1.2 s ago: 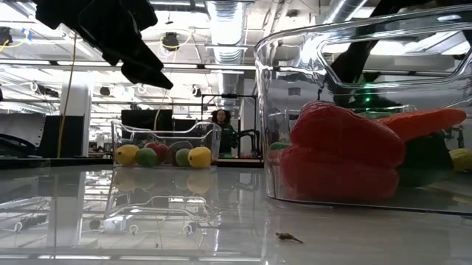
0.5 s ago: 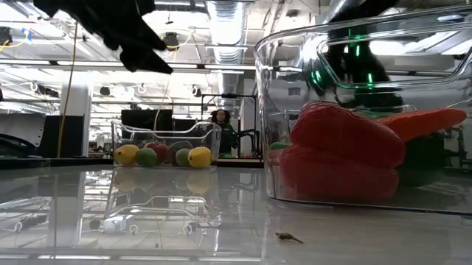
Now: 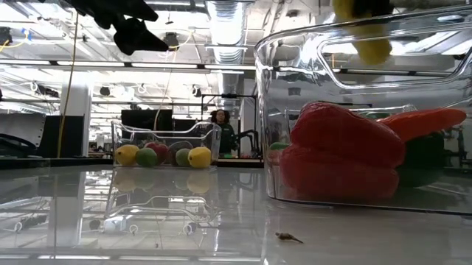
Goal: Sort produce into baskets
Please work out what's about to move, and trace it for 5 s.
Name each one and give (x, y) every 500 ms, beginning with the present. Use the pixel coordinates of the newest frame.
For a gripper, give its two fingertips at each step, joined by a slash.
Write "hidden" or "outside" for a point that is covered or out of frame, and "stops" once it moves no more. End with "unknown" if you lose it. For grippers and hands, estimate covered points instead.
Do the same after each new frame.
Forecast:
yellow corn cob: (362, 26) (376, 117) stops
robot's left gripper: (167, 49)/(158, 22) (173, 21)/outside (143, 29)/(133, 4) (125, 35)/(115, 12) (125, 61)/(117, 42) (125, 79)/(117, 61) (124, 79)/(119, 65) stops
robot's right gripper: (353, 23)/(351, 41) (338, 32)/(335, 51) (350, 31)/(345, 51) (363, 42)/(359, 59) (361, 73)/(359, 89) (363, 80)/(359, 94) stops

